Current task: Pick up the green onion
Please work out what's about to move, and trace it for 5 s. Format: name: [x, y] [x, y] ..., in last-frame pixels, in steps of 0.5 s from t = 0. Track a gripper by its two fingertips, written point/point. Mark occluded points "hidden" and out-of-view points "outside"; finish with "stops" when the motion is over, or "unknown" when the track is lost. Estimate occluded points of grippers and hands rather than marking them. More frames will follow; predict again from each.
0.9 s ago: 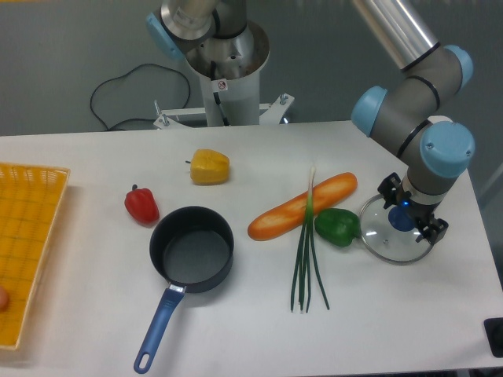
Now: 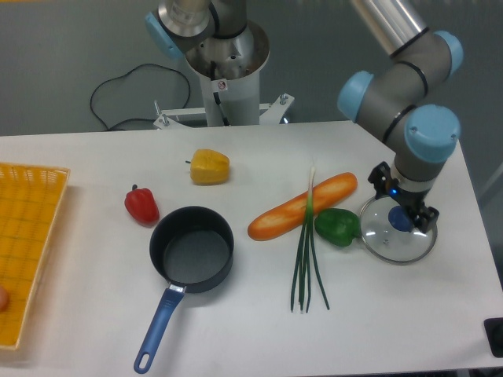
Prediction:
gripper: [411, 230]/[380, 200] [381, 199]/[348, 173] [352, 185]/[318, 163] [339, 191]/[304, 170] [325, 196]/[288, 178] [312, 192]/[277, 174] [306, 190]/[270, 174] [311, 190]/[275, 175] [326, 185]/[292, 169] [325, 187]/[290, 172] [322, 187]/[293, 175]

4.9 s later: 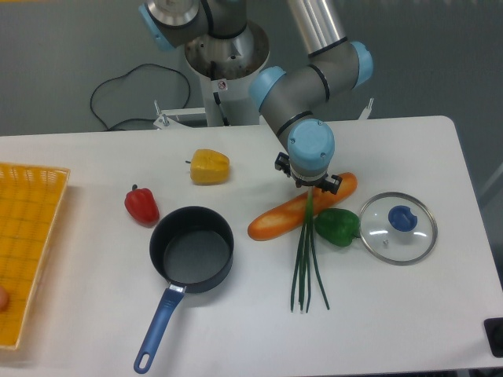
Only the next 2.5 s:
green onion: [307, 240] [301, 239] [296, 238] [301, 240] [315, 245] [329, 249]
gripper: [323, 188]/[290, 174] [313, 184]/[304, 180] [312, 183]/[307, 181] [331, 184]/[325, 181] [348, 185]/[341, 182] [351, 183]/[344, 181]

